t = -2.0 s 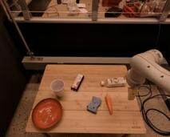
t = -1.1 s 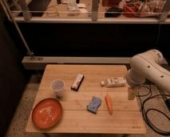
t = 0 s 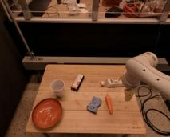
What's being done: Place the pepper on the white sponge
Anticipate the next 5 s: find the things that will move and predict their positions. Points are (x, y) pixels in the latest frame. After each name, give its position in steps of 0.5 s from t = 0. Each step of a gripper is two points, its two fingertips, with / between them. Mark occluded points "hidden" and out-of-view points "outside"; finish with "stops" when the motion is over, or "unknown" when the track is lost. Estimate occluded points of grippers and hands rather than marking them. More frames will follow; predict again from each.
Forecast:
robot's right gripper: (128, 100)/(122, 81) (127, 101)/(119, 81) (126, 101)/(118, 82) (125, 102)/(116, 83) (123, 103)/(113, 85) (122, 103)/(111, 86) (120, 104)/(110, 87) (120, 105)/(109, 89) (120, 106)/(108, 91) (119, 107)/(107, 92) (119, 109)/(107, 95)

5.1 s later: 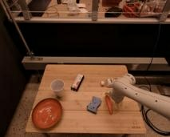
orange carrot: (109, 104) (109, 104) (108, 105) (108, 106) (108, 106) (108, 107) (108, 107) (105, 107) (102, 108) (99, 110) (97, 112)
robot's right gripper: (119, 110)/(107, 95) (116, 108)/(110, 101) (114, 105)/(113, 103) (115, 105)/(113, 104) (115, 105)/(113, 104) (115, 105)/(113, 104) (114, 105)/(113, 103) (112, 103)/(110, 102) (108, 103)/(107, 102) (105, 105)/(103, 103) (102, 107)/(100, 105)

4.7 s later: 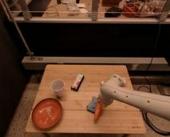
orange carrot: (98, 111) (96, 113) (94, 113) (93, 113) (92, 112) (90, 112) (89, 111) (88, 111) (87, 110) stops
blue sponge: (94, 105) (94, 105) (92, 105) (91, 105) (89, 105) (87, 104) (86, 103) stops
robot's right gripper: (104, 106)/(102, 104) (102, 107)/(100, 105) (101, 109)/(97, 105) (98, 108)/(96, 105) (97, 107)/(94, 104) (95, 106)/(93, 104) (94, 105)/(91, 103) (93, 104)/(90, 102) (92, 103)/(89, 101) (92, 103)/(89, 101) (93, 104)/(88, 100)

